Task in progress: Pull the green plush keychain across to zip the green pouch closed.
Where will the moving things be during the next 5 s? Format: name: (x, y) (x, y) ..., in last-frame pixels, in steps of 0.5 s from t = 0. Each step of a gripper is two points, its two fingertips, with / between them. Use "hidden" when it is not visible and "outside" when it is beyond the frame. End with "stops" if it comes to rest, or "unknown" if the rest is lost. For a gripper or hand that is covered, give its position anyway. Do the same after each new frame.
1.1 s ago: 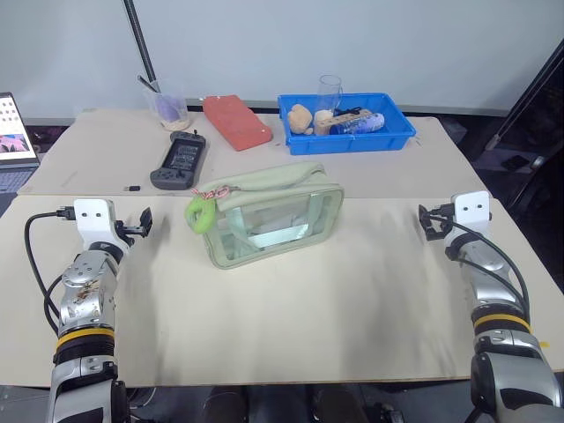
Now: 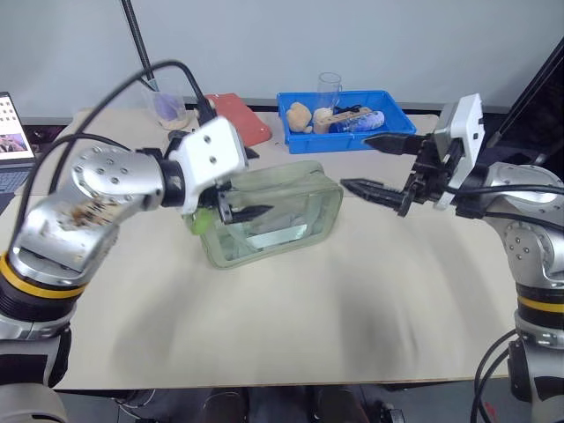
green zippered pouch: (269, 215) (276, 212) (282, 211) (285, 220) (284, 221) (281, 219) stops
green plush keychain: (201, 214) (205, 214) hidden (204, 204) hidden (205, 203) (203, 197) (212, 179) (260, 181) (255, 180) (255, 176)
left gripper: (273, 207)/(260, 156) (265, 210)/(260, 192) (262, 203)/(263, 195) (274, 217)/(276, 169) (299, 236)/(299, 175) (205, 197)/(179, 155) (203, 216)/(183, 186) (206, 193)/(204, 187) (253, 199)/(249, 179) (231, 221)/(219, 179) (217, 221)/(209, 202)
right gripper: (340, 182)/(362, 141) (323, 197)/(343, 149) (345, 215)/(360, 169) (348, 233)/(362, 189) (341, 226)/(349, 204) (343, 215)/(348, 209) (340, 216)/(345, 210) stops

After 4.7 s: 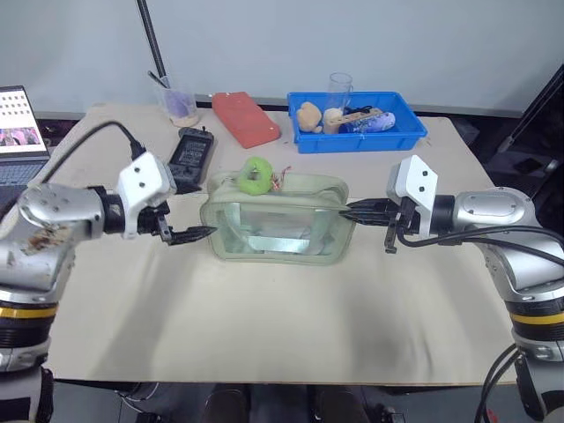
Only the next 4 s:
green plush keychain: (255, 176) (255, 176) (259, 179) (262, 183) (262, 184) (274, 173) (343, 190) (378, 204) (371, 208)
left gripper: (218, 229)/(202, 189) (216, 216)/(214, 211) (219, 217)/(217, 212) (222, 219)/(219, 213) (222, 219)/(219, 213) (222, 219)/(219, 213) (223, 216)/(220, 211) (223, 215)/(219, 208) (220, 219)/(211, 197)
right gripper: (338, 212)/(344, 207) (338, 212)/(344, 207) (301, 191)/(312, 169) (268, 179)/(283, 143) (264, 186)/(272, 161) (278, 166)/(282, 160) (348, 188)/(351, 184) (380, 208)/(385, 203) (370, 212)/(384, 197)

